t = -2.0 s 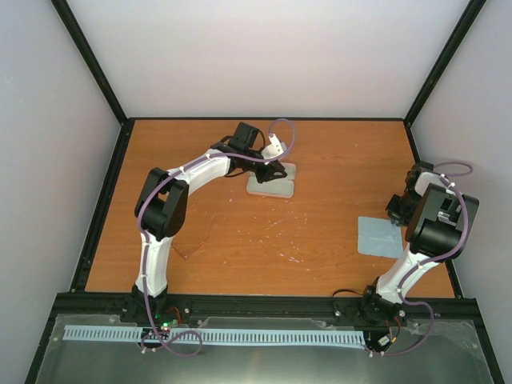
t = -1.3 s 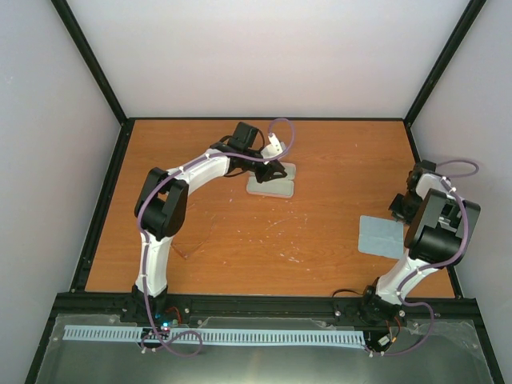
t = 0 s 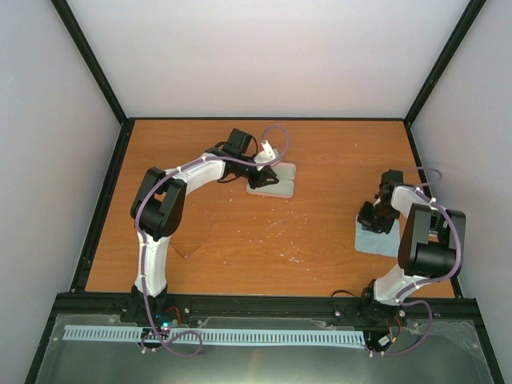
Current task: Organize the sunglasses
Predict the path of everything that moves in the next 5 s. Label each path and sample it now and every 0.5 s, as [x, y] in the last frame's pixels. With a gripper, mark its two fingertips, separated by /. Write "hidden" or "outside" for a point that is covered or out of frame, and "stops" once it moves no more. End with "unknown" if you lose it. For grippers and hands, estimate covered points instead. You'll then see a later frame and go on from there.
light blue cleaning cloth: [378, 235] [361, 231] [345, 228] stops
robot's left gripper: [275, 177]/[277, 181] [270, 175]/[272, 180] [266, 181]/[268, 186] [281, 168]/[283, 172] [293, 176]/[295, 180] [291, 180]/[293, 184] [291, 180]/[293, 184] [291, 180]/[293, 184] [294, 183]/[296, 187] [310, 200]/[312, 206] [319, 205]/[321, 213]
robot's right gripper: [363, 228]/[364, 228] [344, 222]/[345, 222] [324, 222]/[324, 222] [324, 199]/[335, 204] [360, 205]/[370, 210] [356, 210]/[367, 214] [351, 211]/[361, 213] [355, 212]/[360, 213] [357, 212]/[357, 212] [350, 210]/[350, 211] [351, 212]/[351, 212]

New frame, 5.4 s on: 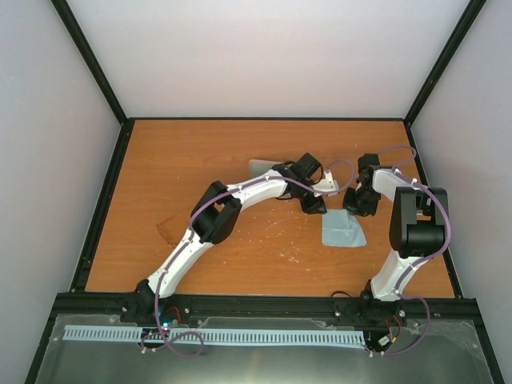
light blue cleaning cloth: [342, 228] [342, 229] [341, 230] [335, 225] [325, 217] [319, 211] stops
robot's left gripper: [322, 205]/[325, 213] [326, 209]/[329, 217] [329, 212]/[330, 215] [327, 213]/[327, 213] [311, 198]/[311, 198] [307, 195]/[307, 195] [307, 196]/[307, 196] [306, 195]/[306, 195] [306, 195]/[306, 195] stops
robot's right gripper: [351, 213]/[351, 213] [351, 215]/[351, 215] [353, 217]/[353, 217] [354, 216]/[354, 217] [346, 208]/[347, 208] [339, 196]/[344, 199] [336, 197]/[343, 199] [336, 198]/[340, 199] [338, 198]/[339, 198] [337, 194]/[338, 194] [338, 194]/[338, 194]

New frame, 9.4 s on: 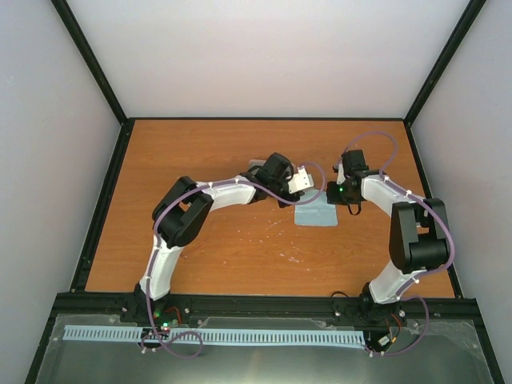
light blue cleaning cloth: [315, 208] [314, 211] [314, 215] [314, 218] stops
robot's left gripper: [302, 193]/[302, 193] [301, 197]/[301, 197] [298, 206]/[298, 206] [301, 214]/[301, 214] [300, 216]/[300, 217] [298, 216]/[299, 220] [297, 215]/[298, 219] [291, 186]/[292, 189] [290, 199]/[291, 202] stops
robot's right gripper: [332, 198]/[332, 198] [333, 204]/[333, 204] [332, 209]/[333, 209] [333, 214]/[333, 214] [332, 217]/[333, 217] [331, 217]/[334, 217] [332, 216]/[334, 216] [333, 202]/[350, 204] [326, 208]/[340, 210] [324, 214]/[340, 215] [325, 214]/[338, 214]

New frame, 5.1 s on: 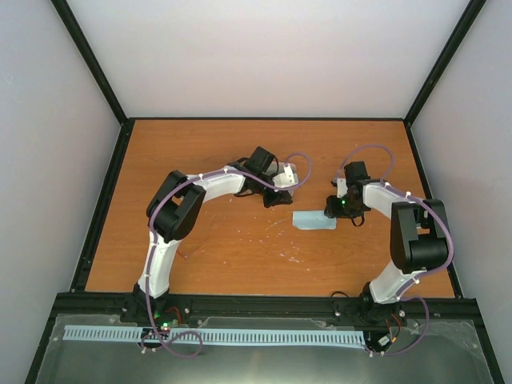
light blue cleaning cloth: [314, 220] [314, 220] [315, 218] [316, 218] [316, 218] [315, 217] [312, 214] [306, 209] [298, 205] [290, 200] [284, 195]
robot's left gripper: [291, 200]/[291, 203] [291, 198]/[292, 202] [295, 205]/[295, 212] [296, 207]/[297, 214] [298, 210]/[298, 214] [298, 212]/[298, 212] [294, 207]/[294, 207] [289, 206]/[289, 206] [281, 199]/[281, 199] [269, 191]/[269, 191] [261, 187]/[261, 187]
robot's right gripper: [326, 213]/[337, 214] [329, 213]/[333, 213] [332, 210]/[332, 210] [332, 210]/[332, 210] [332, 210]/[332, 210] [331, 210]/[331, 210] [329, 208]/[329, 208] [322, 201]/[322, 201] [314, 195]/[314, 195] [302, 189]/[302, 189] [294, 186]/[294, 186]

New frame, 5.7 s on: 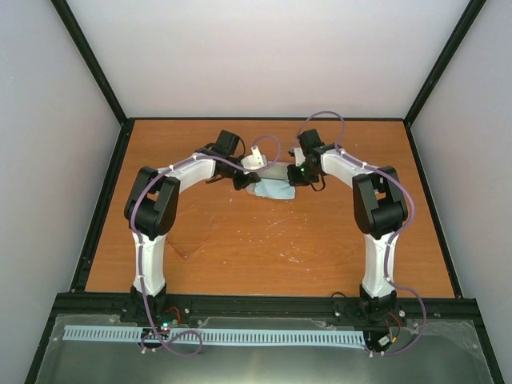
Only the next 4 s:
robot's right gripper: [290, 183]/[290, 183] [289, 180]/[289, 180] [286, 181]/[286, 181] [287, 180]/[288, 180] [289, 181]/[289, 181] [287, 177]/[292, 177] [288, 178]/[300, 178] [291, 169]/[292, 169] [277, 188]/[278, 188]

